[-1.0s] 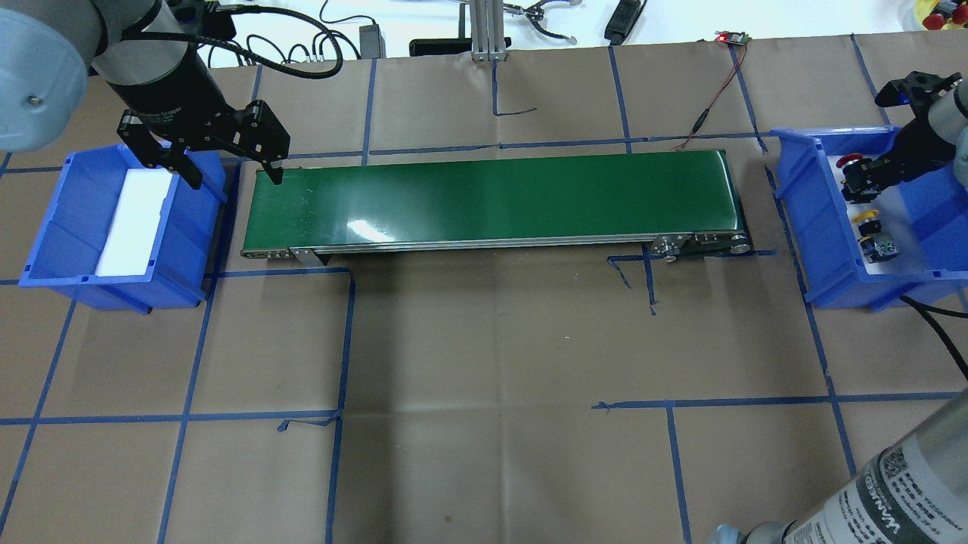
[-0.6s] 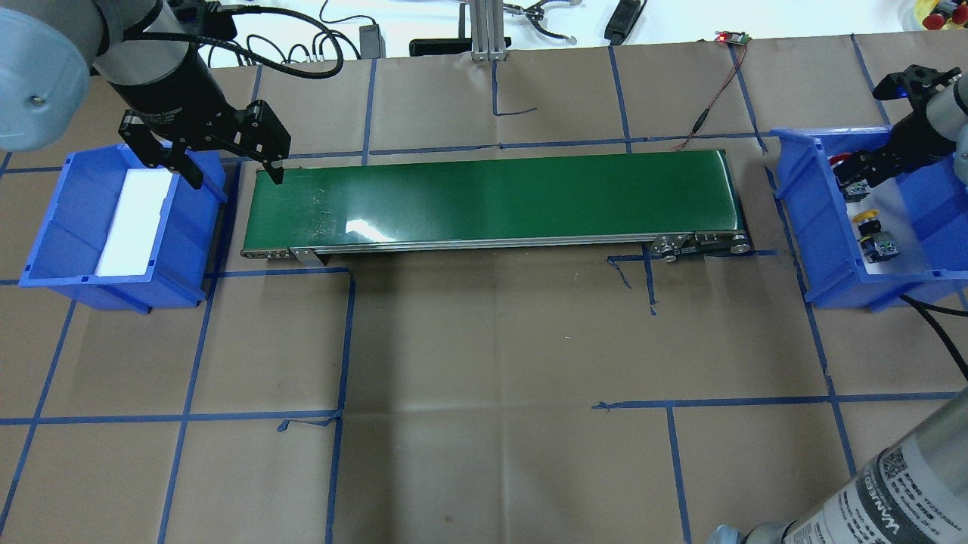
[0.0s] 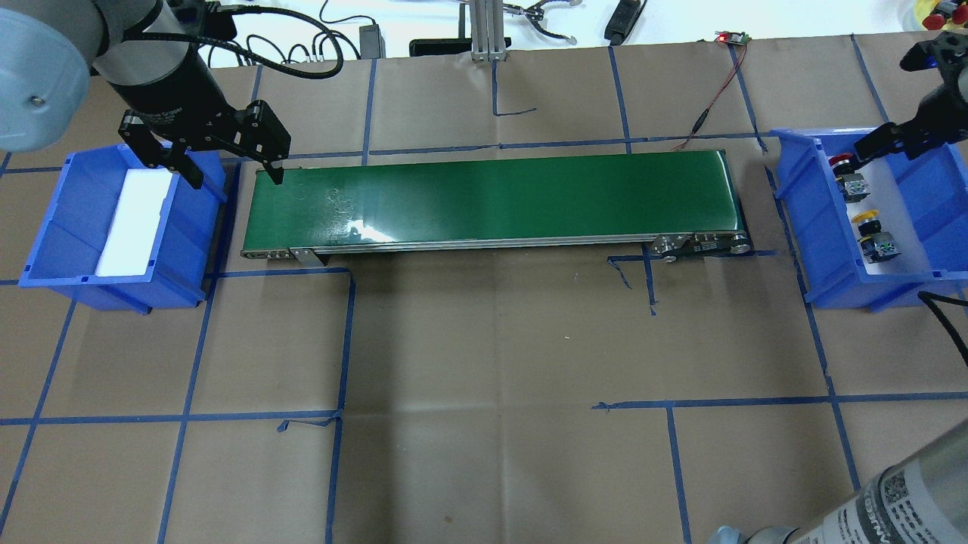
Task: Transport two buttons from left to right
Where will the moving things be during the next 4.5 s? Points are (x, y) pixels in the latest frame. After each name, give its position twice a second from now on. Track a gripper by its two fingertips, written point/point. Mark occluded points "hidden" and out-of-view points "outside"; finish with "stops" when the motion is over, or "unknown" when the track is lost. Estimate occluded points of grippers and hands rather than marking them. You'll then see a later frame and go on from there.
robot's right gripper: (860, 161)/(913, 152) (873, 129)/(940, 123) (775, 146)/(851, 146) (657, 170)/(735, 167) (640, 162)/(719, 161) (642, 168)/(721, 167) stops

